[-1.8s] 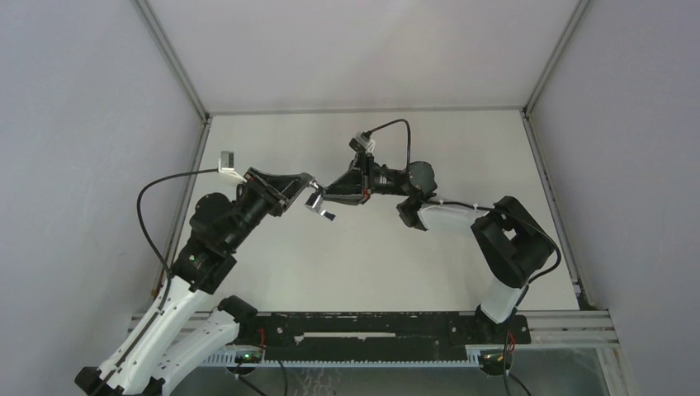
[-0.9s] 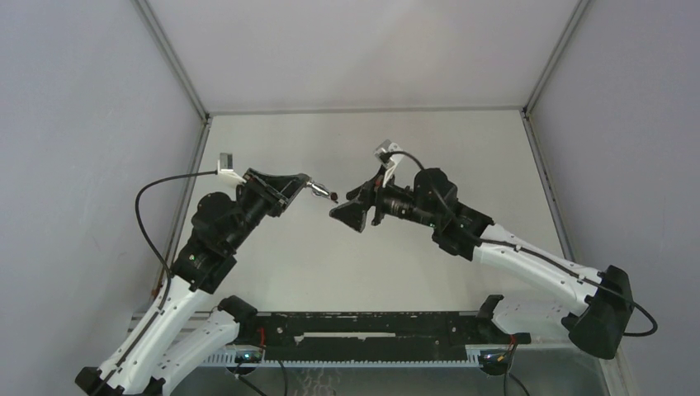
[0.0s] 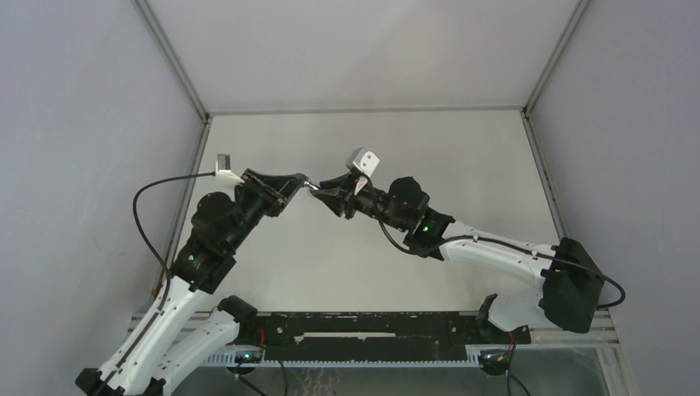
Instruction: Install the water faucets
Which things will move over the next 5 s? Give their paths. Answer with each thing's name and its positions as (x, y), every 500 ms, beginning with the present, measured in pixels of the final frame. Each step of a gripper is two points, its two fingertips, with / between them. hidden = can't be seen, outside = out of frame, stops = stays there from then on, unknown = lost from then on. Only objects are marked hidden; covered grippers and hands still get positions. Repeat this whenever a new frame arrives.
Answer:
chrome water faucet: (319, 190) (319, 190) (320, 190) (323, 190) (323, 191) (321, 200) (317, 201) (313, 198) stops
robot's right gripper: (313, 192)/(318, 185) (316, 190)/(318, 186) (322, 192)/(324, 188) (322, 190)/(324, 186) (321, 191)/(324, 187) (324, 189)/(325, 187) (321, 188)/(319, 193) (331, 192)/(325, 209) (337, 214)/(350, 197) (335, 224)/(346, 197) (327, 207)/(335, 186)

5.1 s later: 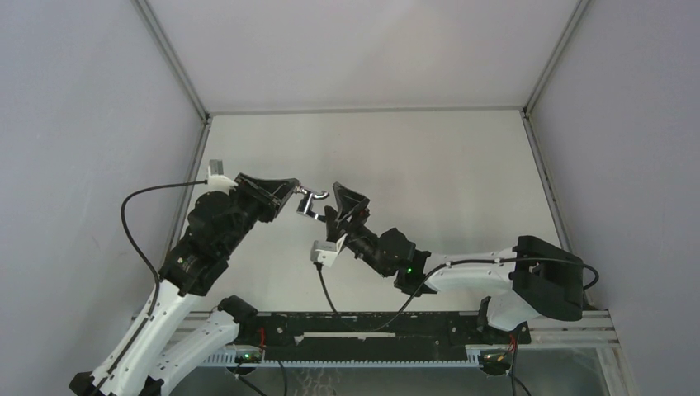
chrome water faucet: (311, 202) (312, 203) (316, 199) (318, 192) (316, 189) (316, 189) (315, 188) (317, 175) (319, 173) (337, 182) (365, 195)
metal pipe fitting: (293, 185) (296, 186) (299, 184) (298, 182) (295, 180) (295, 180) (295, 180) (298, 178) (299, 180) (320, 183) (354, 189)
robot's left gripper: (294, 184)/(295, 180) (296, 185)/(298, 181) (299, 183)/(300, 179) (299, 179)/(300, 176) (296, 179)/(298, 176) (297, 179)/(298, 176) (297, 179)/(298, 176) (301, 173)/(302, 170) (301, 173)/(303, 171) (315, 178)/(317, 175) (363, 186)/(366, 183)
robot's right gripper: (325, 205)/(334, 184) (319, 202)/(323, 191) (315, 201)/(320, 190) (323, 184)/(325, 180) (335, 177)/(340, 177) (309, 216)/(330, 183) (313, 192)/(319, 183) (317, 184)/(319, 181) (320, 181)/(316, 185) (359, 205)/(366, 211) (405, 209)/(431, 213)

